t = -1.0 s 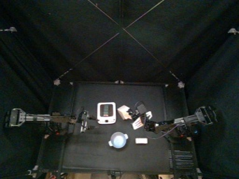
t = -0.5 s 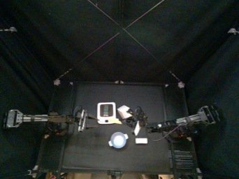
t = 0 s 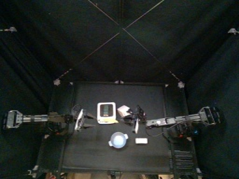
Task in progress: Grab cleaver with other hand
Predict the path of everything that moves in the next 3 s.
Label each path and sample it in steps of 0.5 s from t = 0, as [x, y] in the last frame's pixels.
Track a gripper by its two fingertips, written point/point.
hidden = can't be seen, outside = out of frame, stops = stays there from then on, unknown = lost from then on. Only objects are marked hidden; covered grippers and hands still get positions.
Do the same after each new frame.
cleaver with black handle: [113, 121] [111, 120] [108, 120] [107, 119] stops
robot's left gripper: [96, 118]/[93, 127] [95, 114]/[93, 123] [98, 115]/[96, 123] [99, 116]/[96, 125] [99, 116]/[96, 125] [98, 117]/[97, 123] [98, 121]/[98, 121]
robot's right gripper: [123, 122]/[123, 120] [122, 121]/[122, 119] [119, 121]/[120, 119] [118, 121]/[119, 119] stops

